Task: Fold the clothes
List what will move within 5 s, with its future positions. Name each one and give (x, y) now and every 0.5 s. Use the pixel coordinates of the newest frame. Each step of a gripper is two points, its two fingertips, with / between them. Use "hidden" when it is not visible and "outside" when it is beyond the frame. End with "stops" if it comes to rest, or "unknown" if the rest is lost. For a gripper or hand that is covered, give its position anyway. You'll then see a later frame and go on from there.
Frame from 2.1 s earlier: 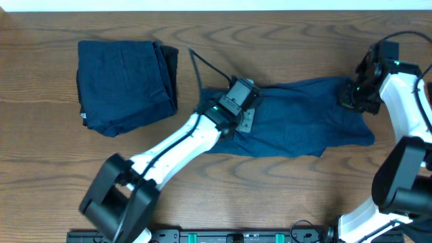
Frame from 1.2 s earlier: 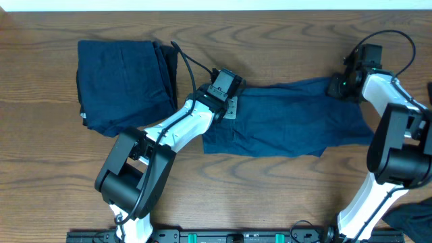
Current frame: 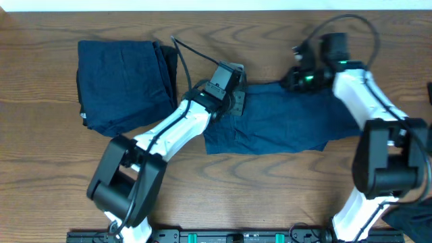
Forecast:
robot's left gripper: (237, 97)/(238, 97) (232, 96)/(233, 96) (230, 97)/(231, 97) (218, 108)/(219, 108) (210, 125)/(211, 125) (209, 128)/(209, 128) (207, 128)/(208, 128) (207, 128)/(208, 128) (188, 122)/(197, 121) (203, 105)/(205, 104) (211, 97)/(212, 97)
robot's right gripper: (280, 84)/(280, 84) (267, 82)/(267, 82) (268, 75)/(269, 75) (311, 94)/(311, 94) (324, 130)/(325, 130) (341, 143)/(341, 143) (342, 124)/(342, 124) (352, 137)/(352, 137) (351, 136)/(352, 136) (345, 134)/(349, 137) (344, 134)/(347, 136)

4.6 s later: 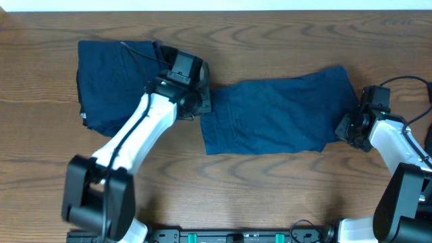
dark blue shorts: (280, 114) (280, 114) (279, 113) (279, 113) (279, 113) (280, 113) (281, 113) (281, 113) (278, 112) (273, 110) (261, 108)
robot's left gripper: (206, 105)/(207, 105) (208, 93)/(208, 93) (185, 96)/(205, 93) (194, 118)/(215, 116) (195, 122)/(215, 120) (202, 121)/(218, 119) (206, 121)/(220, 119) (214, 121)/(217, 120) (216, 120)/(216, 120) (211, 115)/(211, 115) (204, 92)/(204, 92)
robot's right gripper: (345, 134)/(348, 137) (344, 134)/(347, 136) (343, 134)/(348, 137) (343, 135)/(348, 138) (343, 136)/(347, 139) (342, 136)/(347, 139) (342, 135)/(347, 139) (342, 135)/(347, 139) (339, 131)/(341, 132) (306, 107)/(306, 107) (266, 125)/(266, 125)

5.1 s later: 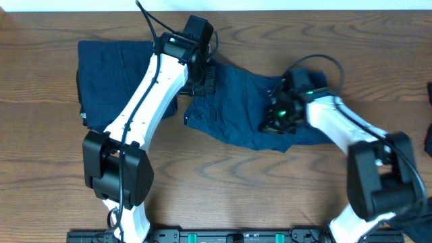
dark blue shorts: (257, 108) (252, 110) (247, 112) (242, 113) (243, 113) (243, 113) (241, 110) (241, 106) (247, 104) stops
robot's left gripper: (202, 90)/(203, 90) (200, 94)/(200, 94) (197, 88)/(198, 88) (202, 88)/(202, 88) (202, 88)/(202, 88) (202, 87)/(203, 87) (198, 84)/(199, 84) (193, 82)/(194, 82) (199, 80)/(200, 80) (226, 73)/(227, 73) (253, 80)/(254, 80)
robot's right gripper: (258, 129)/(258, 129) (234, 140)/(234, 140) (237, 108)/(237, 108) (218, 117)/(218, 117) (237, 92)/(237, 92) (230, 92)/(230, 92) (226, 91)/(227, 91) (298, 97)/(298, 97) (298, 116)/(298, 116) (293, 125)/(293, 125) (279, 130)/(279, 130)

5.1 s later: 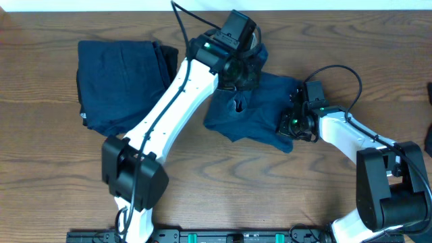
dark blue shorts: (248, 101) (252, 103) (257, 105) (261, 106) (264, 107) (265, 108) (266, 108) (268, 109) (270, 110) (267, 112) (262, 112)
robot's left gripper: (253, 82)/(254, 82) (264, 95)/(265, 95) (273, 99)/(274, 99) (280, 99)/(281, 99) (281, 99)/(281, 99) (281, 99)/(281, 99) (282, 100)/(283, 100) (283, 101)/(283, 101) (286, 102)/(288, 103) (282, 103)/(301, 105) (256, 110)/(264, 111)
robot's right gripper: (278, 130)/(278, 130) (278, 130)/(278, 130) (278, 130)/(278, 130) (278, 130)/(278, 130) (295, 129)/(295, 129) (302, 136)/(302, 136) (300, 133)/(300, 133) (299, 132)/(299, 132) (299, 132)/(299, 132) (308, 140)/(308, 140) (314, 96)/(314, 96)

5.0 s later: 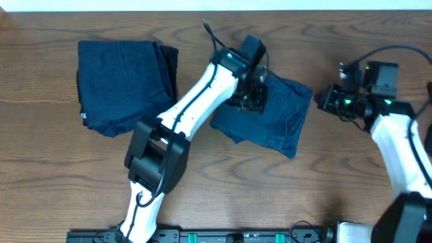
dark blue shorts: (262, 112) (265, 113) (268, 113) (268, 113) (265, 113) (260, 112) (250, 105) (236, 94) (225, 85) stops
robot's left gripper: (257, 113)/(264, 113) (274, 136)/(278, 137) (284, 149)/(288, 151) (290, 147)/(294, 149) (294, 143)/(298, 145) (281, 148)/(285, 150) (217, 124)/(223, 128) (201, 88)/(222, 95) (262, 74)/(265, 74) (269, 91)/(271, 91) (257, 78)/(258, 79)
robot's right gripper: (311, 95)/(311, 95) (292, 99)/(292, 99) (286, 98)/(286, 98) (284, 97)/(292, 99) (339, 91)/(368, 101) (343, 92)/(373, 103) stops

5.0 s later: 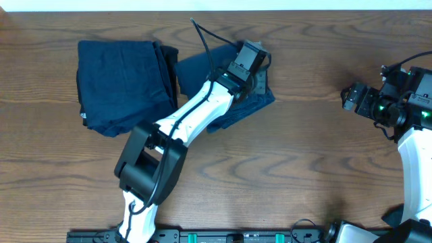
dark blue shorts: (225, 86) (225, 86) (239, 105) (242, 114) stops
robot's left gripper: (257, 78)/(258, 79) (259, 105)/(261, 106) (265, 143)/(267, 144) (252, 140)/(263, 144) (205, 121)/(230, 127) (198, 128)/(230, 130) (201, 136)/(230, 134) (205, 138)/(235, 136) (204, 141)/(232, 137) (215, 141)/(221, 139) (222, 139)/(223, 139)

